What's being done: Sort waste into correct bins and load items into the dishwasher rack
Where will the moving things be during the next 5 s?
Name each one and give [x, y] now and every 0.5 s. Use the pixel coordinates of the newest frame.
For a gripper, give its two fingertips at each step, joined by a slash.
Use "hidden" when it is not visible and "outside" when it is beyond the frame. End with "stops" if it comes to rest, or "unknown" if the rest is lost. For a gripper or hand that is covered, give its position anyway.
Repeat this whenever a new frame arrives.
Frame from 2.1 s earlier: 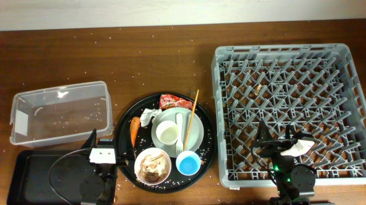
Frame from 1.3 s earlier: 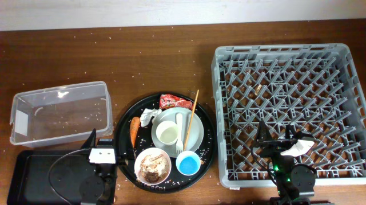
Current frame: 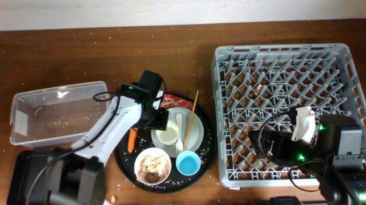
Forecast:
white cup: [168, 133] [190, 100] [214, 125] hidden hidden hidden hidden hidden hidden [303, 147] hidden
blue cup: [188, 163] [188, 163] [188, 163] [188, 163] [188, 163] [188, 163] [195, 151] [201, 140] [210, 127] [230, 113] hidden
robot's left gripper: [146, 123]/[165, 125] [181, 97]/[181, 97] [212, 117]/[212, 117] [209, 99]/[216, 122] [195, 106]/[210, 126] [163, 125]/[185, 135] [184, 154]/[184, 154] [189, 98]/[189, 98] [200, 115]/[200, 115] [202, 106]/[202, 108] [198, 90]/[204, 112]
robot's right gripper: [250, 134]/[277, 137] [242, 130]/[264, 128] [224, 145]/[226, 119] [243, 129]/[251, 119] [311, 143]/[327, 154] [288, 127]/[320, 137] [281, 133]/[310, 144] [254, 148]/[275, 140] [241, 160]/[242, 129] [213, 136]/[213, 117] [318, 123]/[334, 136]

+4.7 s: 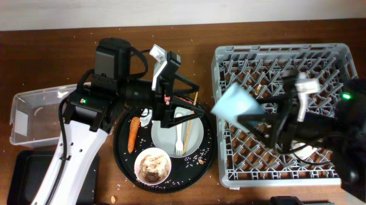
blue cup: [237, 107] hidden hidden hidden [336, 146] stops
wooden chopstick: [191, 122] [191, 122] [191, 122] [191, 122] [191, 122] [191, 122] [214, 106] [224, 105] [222, 108] stops
white plastic fork: [179, 134] [179, 134] [179, 134] [179, 134] [179, 134] [179, 134] [181, 136] [183, 137] [186, 136] [208, 126] [229, 116]
grey plate: [177, 132] [177, 132] [177, 132] [177, 132] [177, 132] [177, 132] [181, 135] [183, 136] [183, 136] [183, 136] [185, 134]
robot's left gripper: [199, 89]/[204, 113] [195, 95]/[203, 114] [170, 97]/[190, 115] [164, 121]/[176, 125] [113, 104]/[136, 104] [83, 112]/[118, 107] stops
robot's right gripper: [235, 120]/[242, 107] [340, 131]/[353, 148] [336, 102]/[356, 127] [277, 134]/[305, 138] [187, 124]/[213, 118] [187, 121]/[194, 121] [192, 112]/[192, 112] [213, 102]/[230, 99] [185, 137]/[190, 136] [221, 98]/[222, 98] [200, 113]/[217, 109]

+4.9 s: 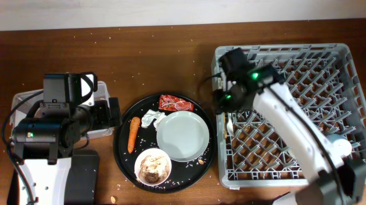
grey plate: [183, 136] [194, 124] [204, 112] [215, 100] [248, 91] [280, 83] stops
crumpled white napkin: [153, 119] [152, 122] [151, 125] [150, 128] [150, 128] [150, 128] [150, 128] [151, 125] [164, 131] [174, 135] [149, 130]
carrot: [133, 135] [133, 138] [132, 142] stops
pale pink bowl: [153, 167] [151, 171] [150, 175] [148, 179] stops
rice and food scraps: [153, 169] [151, 173] [150, 177] [148, 181] stops
round black tray: [165, 142] [165, 145] [164, 147] stops
robot's left gripper: [83, 112]/[118, 107] [83, 112]/[118, 107] [83, 112]/[118, 107] [83, 112]/[118, 107] [83, 112]/[118, 107] [83, 112]/[118, 107] [83, 113]/[118, 108] [83, 112]/[118, 107] [83, 112]/[118, 107] [95, 117]/[128, 113] [153, 116]/[175, 122]
robot's right gripper: [216, 108]/[233, 106] [195, 145]/[209, 145] [201, 150]/[201, 150] [252, 99]/[252, 99] [318, 80]/[318, 80] [300, 68]/[301, 68] [166, 115]/[180, 111] [148, 129]/[161, 127] [173, 131]/[176, 130] [176, 127]/[188, 123] [230, 102]/[264, 102]

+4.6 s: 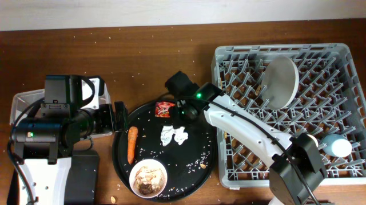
crumpled white napkin: [174, 135] [143, 129] [112, 123] [87, 118] [87, 118] [87, 118] [87, 118] [86, 118] [86, 113] [86, 112] [92, 101]
red wrapper: [172, 110] [172, 110] [172, 110] [172, 110] hidden hidden hidden [73, 120] [68, 115] [67, 114] [75, 103]
carrot: [132, 145] [132, 145] [132, 145] [132, 145] [132, 144] [133, 144] [126, 132] [85, 106] hidden hidden [69, 116]
clear plastic bin: [62, 114] [62, 114] [62, 114] [62, 114] [62, 114] [62, 114] [61, 114] [61, 114] [61, 113] [62, 108] [69, 97]
black rectangular bin: [54, 179] [54, 179] [54, 179] [54, 179] [54, 179] [54, 179] [54, 179] [54, 179] [54, 179] [58, 165] [60, 152]
robot's left gripper: [94, 117]/[127, 113] [167, 124]/[185, 132] [104, 99]/[104, 99] [127, 96]/[150, 98] [159, 107]/[168, 109] [59, 99]/[59, 99] [130, 137]/[142, 136] [79, 97]/[85, 95] [83, 133]/[83, 133] [66, 147]/[66, 147] [93, 120]/[101, 115]
robot's right gripper: [175, 123]/[188, 119] [234, 106]/[268, 106] [243, 105]/[278, 106] [216, 106]/[248, 101] [255, 126]/[295, 118] stops

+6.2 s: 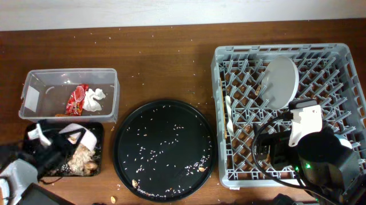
pale pink bowl: [78, 137] [128, 100] [184, 76] [245, 95] [234, 96] stops
robot's left gripper: [87, 129]/[87, 129] [79, 122]/[79, 122] [206, 70]/[206, 70] [254, 95]/[255, 96] [184, 57]/[184, 55] [68, 35]/[80, 11] [27, 118]/[74, 106] [30, 130]/[76, 118] [31, 134]/[78, 123] [93, 128]/[125, 129] [95, 129]/[127, 130]
robot's right gripper: [255, 126]/[294, 118] [255, 126]/[294, 118] [255, 126]/[294, 118] [255, 126]/[294, 118] [255, 126]/[294, 118] [255, 126]/[294, 118] [304, 151]/[344, 163] [268, 120]/[294, 126] [265, 121]/[291, 126] stops

